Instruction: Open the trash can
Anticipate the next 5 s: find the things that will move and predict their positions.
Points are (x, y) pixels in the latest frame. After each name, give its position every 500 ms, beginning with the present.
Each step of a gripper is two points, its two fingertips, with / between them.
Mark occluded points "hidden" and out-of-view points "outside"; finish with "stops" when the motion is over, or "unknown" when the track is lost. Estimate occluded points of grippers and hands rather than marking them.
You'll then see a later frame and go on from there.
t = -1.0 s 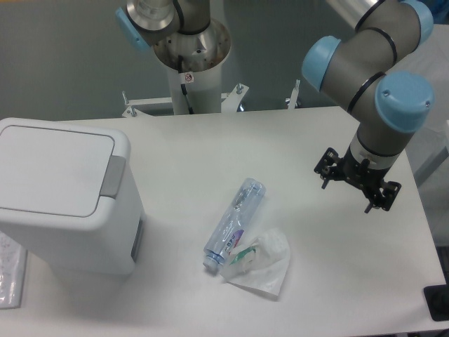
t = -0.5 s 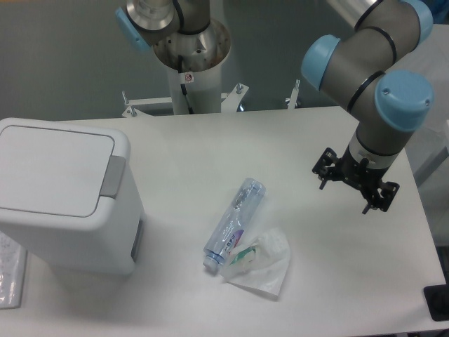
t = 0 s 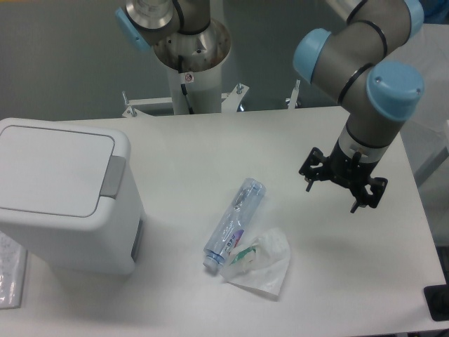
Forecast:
white trash can lid: (51, 171) (51, 171) (51, 171) (51, 171) (51, 171) (51, 171) (51, 171) (51, 171) (51, 171) (42, 166) (18, 152)
gripper: (352, 210)/(312, 190) (340, 210)/(293, 195) (273, 205)/(222, 183) (215, 210)/(165, 184) (174, 209)/(125, 183) (161, 202)/(114, 177) (156, 201)/(110, 177) (157, 206)/(111, 181) stops

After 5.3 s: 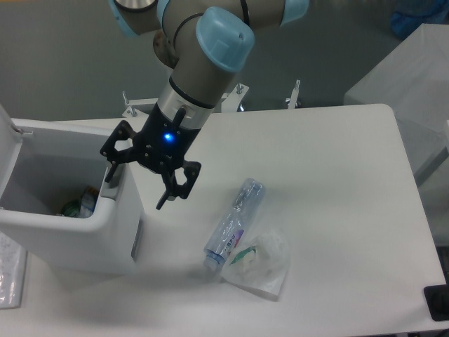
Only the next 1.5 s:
gripper: (159, 206)/(112, 181) (184, 204)/(135, 180) (291, 243)/(242, 228) (361, 246)/(314, 233)

